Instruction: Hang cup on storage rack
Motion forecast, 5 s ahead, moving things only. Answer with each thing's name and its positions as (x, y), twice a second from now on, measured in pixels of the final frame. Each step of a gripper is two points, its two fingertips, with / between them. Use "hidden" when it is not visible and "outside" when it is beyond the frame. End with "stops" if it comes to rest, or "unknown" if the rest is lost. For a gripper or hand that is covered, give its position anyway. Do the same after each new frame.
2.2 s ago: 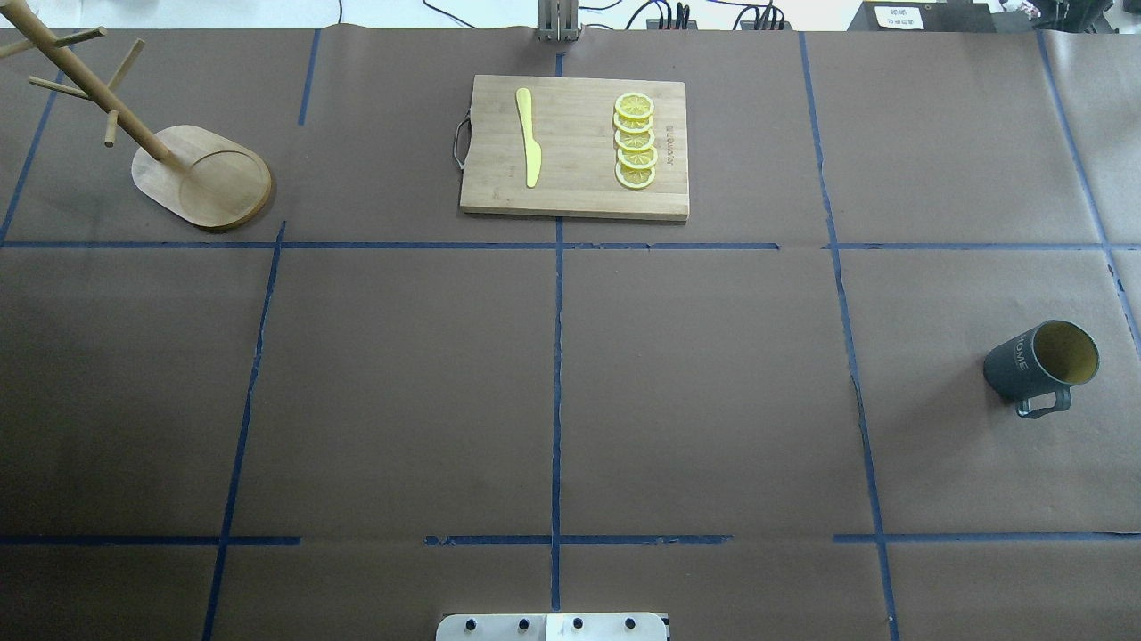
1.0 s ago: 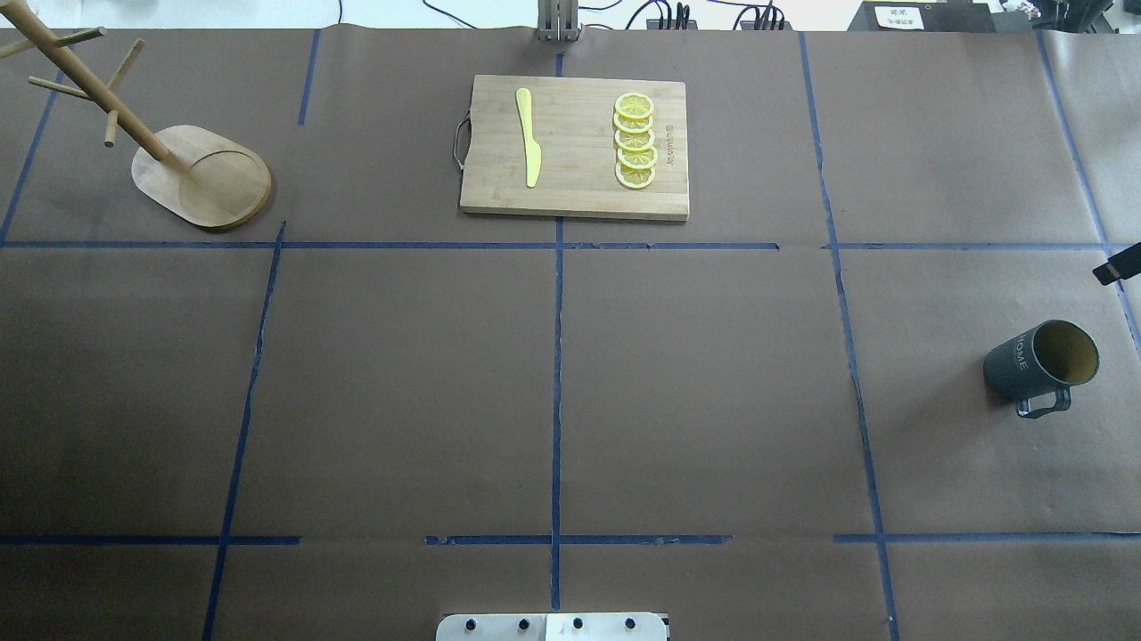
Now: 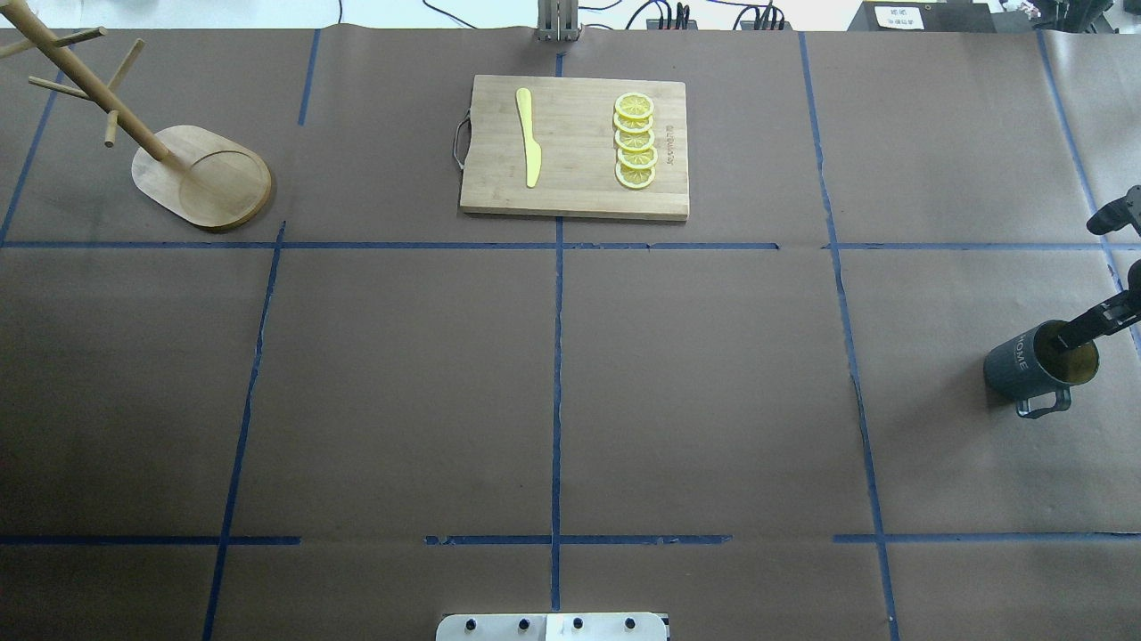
dark teal mug: (1039, 367) (1038, 365) (1035, 363) (1024, 350) (908, 333) (786, 316) (657, 324) (533, 341) stops
robot's right gripper: (1047, 347)/(1099, 322) (1036, 359)/(1083, 336) (1041, 355)/(1050, 350) (1031, 343)/(1034, 342) (915, 325)/(918, 325) (743, 323)/(747, 324) (605, 334)/(608, 336) (561, 357)/(565, 359) (550, 347)/(586, 362) (563, 295)/(632, 321) (729, 249)/(805, 258)

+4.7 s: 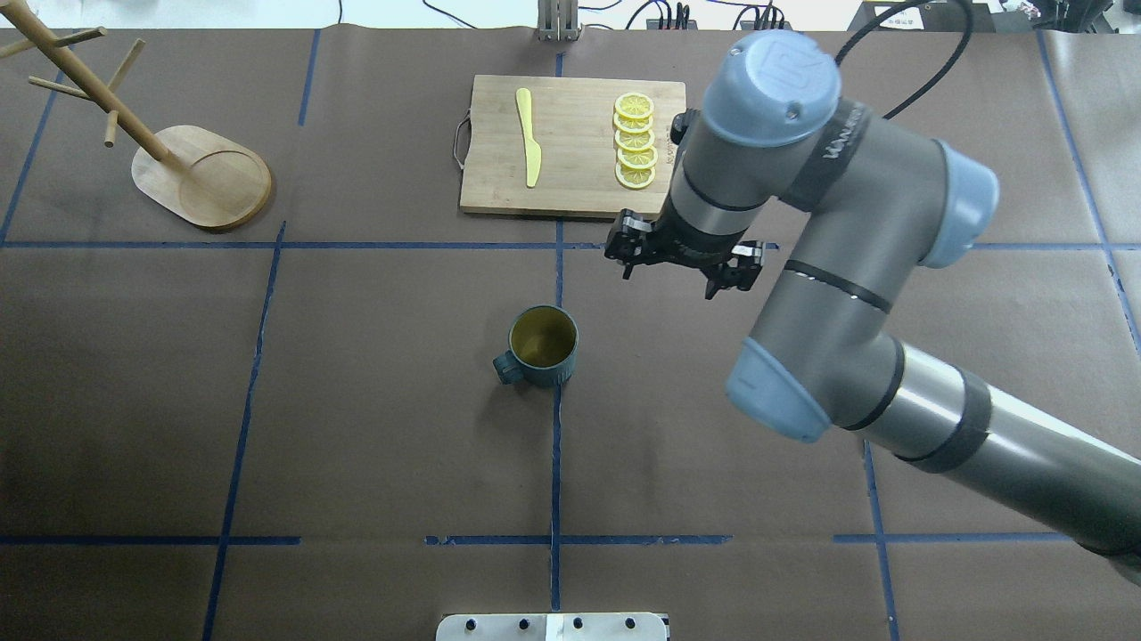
robot's left gripper: outside outside outside outside outside outside (107, 236)/(141, 279) (307, 278)/(339, 329) (427, 334)/(460, 391) (487, 354)/(522, 410) (502, 356)/(535, 410)
robot's right gripper: (619, 274)/(693, 294) (843, 239)/(917, 239) (1098, 272)/outside outside outside stops

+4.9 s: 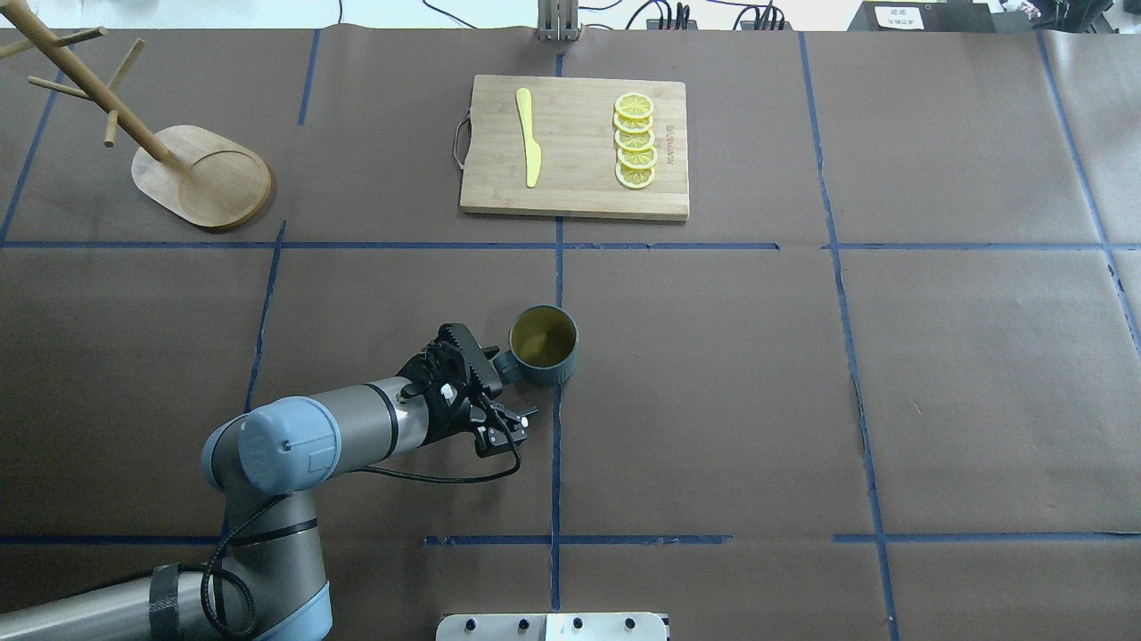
dark teal mug: (540, 345) (542, 345) (551, 340) (559, 332) (551, 306) (493, 207) (433, 115) (362, 61) (284, 17) (192, 9) (159, 29)
robot's left gripper: (498, 356)/(531, 411) (508, 357)/(539, 407) (522, 370)/(532, 386) (532, 363)/(541, 374) (526, 323)/(538, 325) (500, 249)/(508, 241) (432, 140)/(435, 123) (347, 50)/(342, 29) (239, 4)/outside (166, 9)/outside (136, 31)/(125, 11)

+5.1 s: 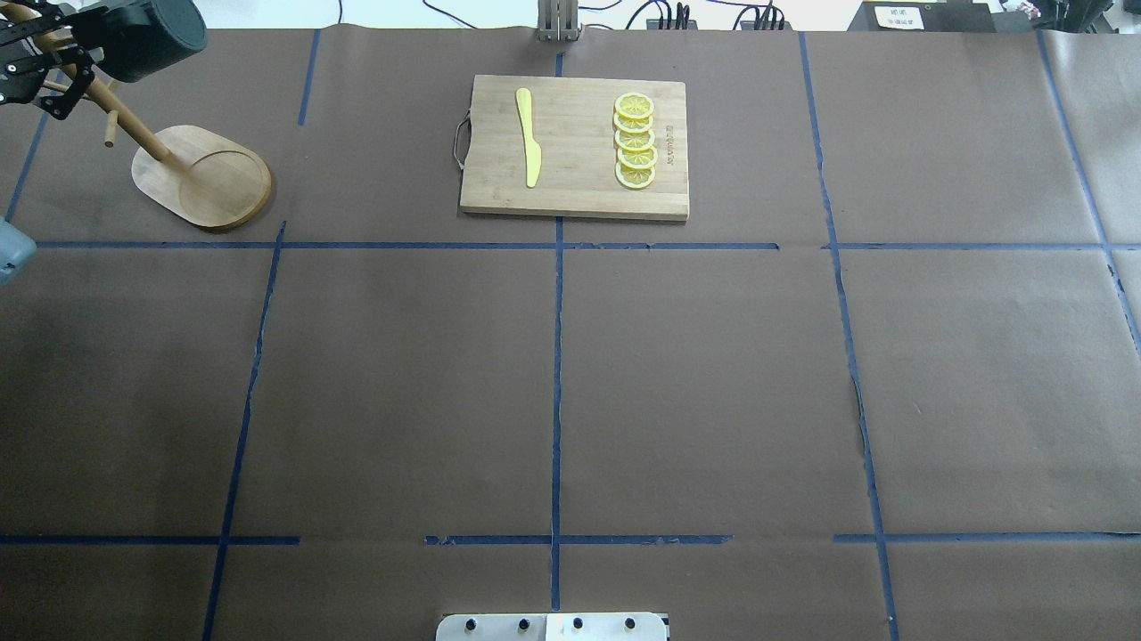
dark teal mug: (150, 34) (122, 31) (98, 38) (99, 49) (101, 53) (103, 47) (105, 43) (105, 48) (103, 50) (91, 65) (79, 80)
robot's left gripper: (128, 35)/(117, 16) (99, 33)/(87, 14) (76, 44)/(64, 26) (80, 59)/(68, 41) (90, 81)/(55, 29) (92, 93)/(39, 13) (88, 112)/(51, 30) (52, 122)/(54, 62) (1, 88)/(23, 55) outside/(4, 71) outside

